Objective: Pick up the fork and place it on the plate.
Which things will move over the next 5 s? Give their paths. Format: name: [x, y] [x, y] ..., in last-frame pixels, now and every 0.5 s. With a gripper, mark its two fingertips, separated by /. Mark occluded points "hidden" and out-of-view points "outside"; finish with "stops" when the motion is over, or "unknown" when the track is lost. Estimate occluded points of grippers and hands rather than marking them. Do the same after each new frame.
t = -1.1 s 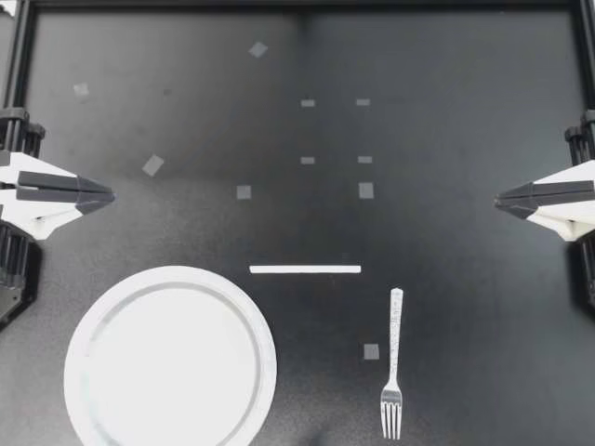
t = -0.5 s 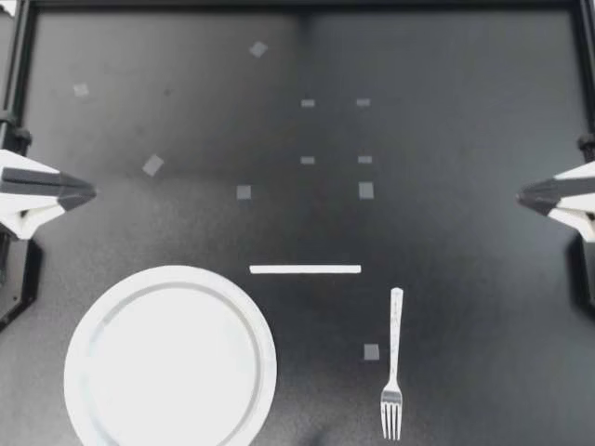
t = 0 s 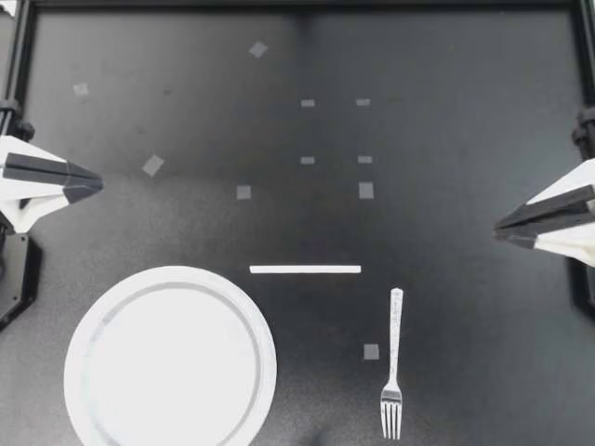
silver fork: [393, 367] [393, 367] [393, 367] [393, 367] [393, 367] [393, 367] [393, 367] [393, 367] [394, 367] [381, 359] [313, 311]
robot's left gripper: [94, 181]/[93, 184] [94, 150]/[83, 204] [96, 138]/[86, 192] [119, 148]/[119, 197] [101, 145]/[100, 200] [109, 147]/[110, 203] [111, 155]/[112, 209] [102, 157]/[104, 211] stops
robot's right gripper: [503, 234]/[498, 213] [420, 273]/[402, 210] [441, 353]/[419, 284] [374, 405]/[394, 366] [379, 367]/[423, 352] [372, 372]/[419, 364] [371, 372]/[414, 368] [376, 371]/[414, 368] [380, 371]/[414, 368] [389, 371]/[405, 369] [322, 343]/[328, 340]

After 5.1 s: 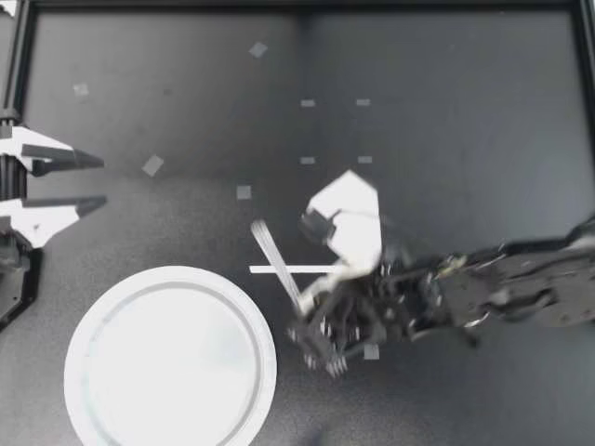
silver fork: [299, 301] [290, 270] [280, 240] [275, 228] [277, 181] [280, 124] [256, 130] [247, 140] [244, 145] [215, 187] [186, 229]
robot's left gripper: [98, 154]/[100, 205] [118, 98]/[117, 167] [180, 116]/[172, 206] [175, 119]/[167, 209] [187, 143]/[161, 158] [208, 193]/[197, 171] [216, 218]/[209, 194] [224, 218]/[217, 197] [219, 211]/[215, 200] [218, 208]/[216, 204] [187, 225]/[186, 223]
robot's right gripper: [300, 302]/[305, 297] [278, 228]/[280, 218] [265, 254]/[265, 244] [273, 237]/[272, 227] [291, 175]/[291, 166] [284, 117]/[283, 112] [266, 120]/[265, 116] [258, 130]/[256, 125] [256, 135]/[254, 130] [256, 134]/[254, 128] [246, 153]/[239, 103]

